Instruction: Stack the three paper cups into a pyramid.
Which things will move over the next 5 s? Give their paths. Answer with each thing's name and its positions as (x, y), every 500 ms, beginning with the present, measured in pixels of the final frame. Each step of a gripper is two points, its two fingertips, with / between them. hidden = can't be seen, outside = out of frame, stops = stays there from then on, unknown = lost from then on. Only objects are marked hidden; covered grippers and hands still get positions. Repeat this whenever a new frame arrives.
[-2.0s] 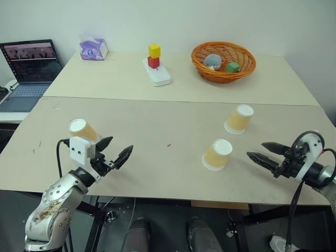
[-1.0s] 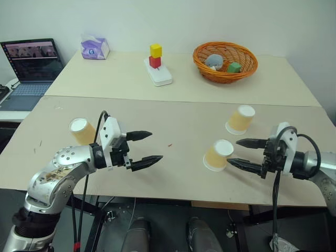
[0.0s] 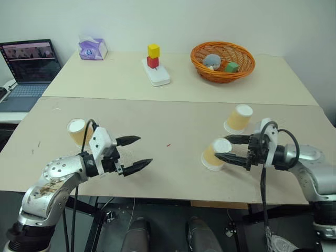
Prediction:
yellow paper cup: (216, 154) (193, 142) (165, 134) (159, 135) (154, 135) stops
yellow paper cup: (238, 119) (238, 119) (238, 119) (237, 118) (235, 118) (235, 118) (235, 118) (235, 118) (235, 118) (235, 118) (235, 112)
left gripper: (141, 138)/(153, 159) (133, 141)/(147, 160) (128, 148)/(143, 165) (128, 146)/(144, 163) (130, 144)/(146, 161) (138, 142)/(153, 161) (153, 129)/(168, 150) (158, 128)/(173, 150) (157, 125)/(172, 146) (152, 124)/(169, 144) (131, 123)/(150, 140)
right gripper: (223, 138)/(214, 154) (199, 128)/(192, 142) (170, 118)/(165, 133) (161, 119)/(156, 135) (156, 119)/(150, 134) (205, 96)/(201, 110) (246, 95)/(229, 107) (258, 103)/(240, 112) (253, 114)/(237, 120) (245, 107)/(228, 113) (245, 101)/(229, 107)

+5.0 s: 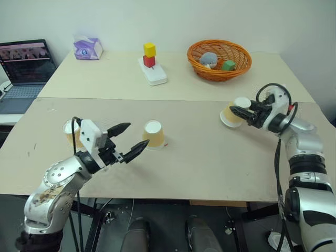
yellow paper cup: (235, 112) (196, 124) (182, 136) (179, 136) (176, 135) (177, 135) (177, 136) stops
yellow paper cup: (80, 135) (80, 135) (80, 135) (80, 135) (80, 135) (80, 135) (80, 135) (83, 133) (83, 133) (83, 133) (86, 131)
left gripper: (131, 123)/(150, 140) (126, 128)/(145, 144) (128, 130)/(147, 145) (128, 128)/(147, 144) (128, 127)/(148, 143) (122, 130)/(142, 141) (106, 139)/(127, 141) (79, 144)/(104, 139) (70, 137)/(96, 133) (66, 133)/(92, 130) (73, 127)/(94, 123)
right gripper: (245, 101)/(229, 107) (204, 109)/(194, 123) (186, 120)/(179, 137) (182, 120)/(176, 137) (179, 119)/(173, 137) (183, 118)/(179, 136) (195, 114)/(192, 134) (198, 115)/(196, 135) (195, 116)/(194, 138) (196, 114)/(194, 136) (197, 113)/(194, 134)

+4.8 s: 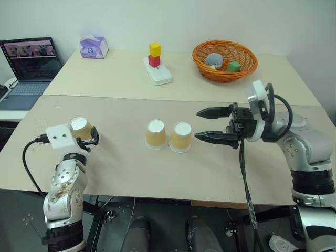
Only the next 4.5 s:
yellow paper cup: (85, 132) (89, 130) (125, 109) (156, 100) (165, 104) (170, 107) (171, 108) (173, 113) stops
left gripper: (70, 130)/(94, 126) (77, 123)/(94, 120) (114, 98)/(133, 103) (145, 84)/(164, 96) (158, 87)/(173, 101) (164, 90)/(177, 104) (166, 91)/(179, 105) (169, 89)/(179, 106) (150, 53)/(166, 60) (93, 111)/(111, 107)
right gripper: (196, 114)/(194, 135) (197, 112)/(194, 133) (199, 112)/(195, 132) (202, 112)/(197, 132) (206, 112)/(200, 131) (208, 111)/(202, 131) (208, 111)/(202, 131) (209, 111)/(203, 130) (208, 112)/(203, 131) (249, 104)/(230, 111)

